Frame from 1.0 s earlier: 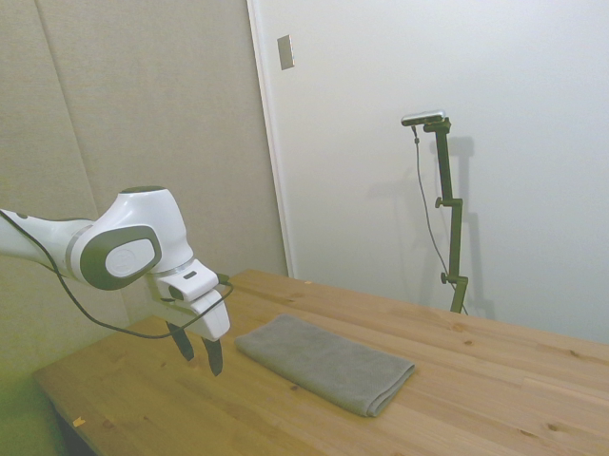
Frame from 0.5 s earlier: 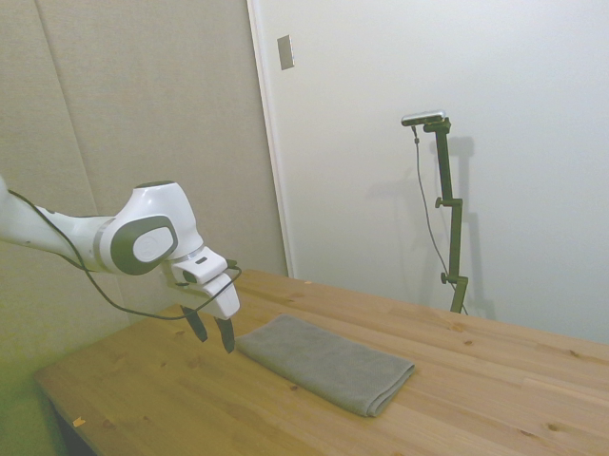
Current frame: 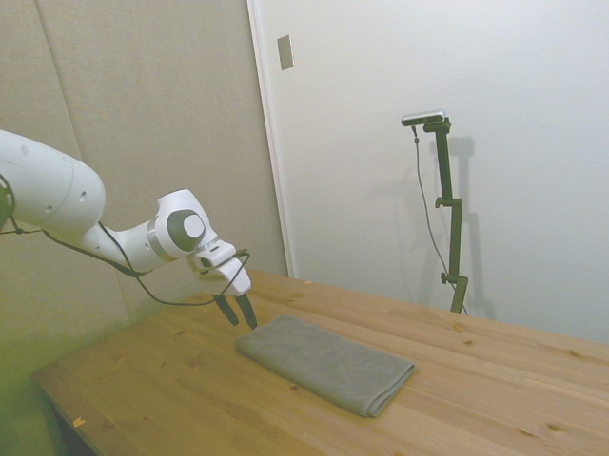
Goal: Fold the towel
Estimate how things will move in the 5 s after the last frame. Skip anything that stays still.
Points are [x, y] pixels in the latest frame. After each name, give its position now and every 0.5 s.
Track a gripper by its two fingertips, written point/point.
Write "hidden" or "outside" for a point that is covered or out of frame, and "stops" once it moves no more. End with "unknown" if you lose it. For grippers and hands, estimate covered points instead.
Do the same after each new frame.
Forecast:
gray towel: [325, 363] [325, 363] [325, 363] [325, 363] [328, 364] [330, 364] [328, 356] [335, 353] [345, 352] [351, 360] [356, 368]
gripper: [255, 325]/[238, 322] [264, 328]/[249, 328] [271, 331]/[257, 333] [282, 333]/[268, 337] [281, 339]/[271, 342] [278, 343]/[274, 344] [282, 321]/[282, 321] [302, 314]/[301, 314] [324, 321]/[323, 321] [337, 339]/[336, 339] [344, 347]/[339, 343]

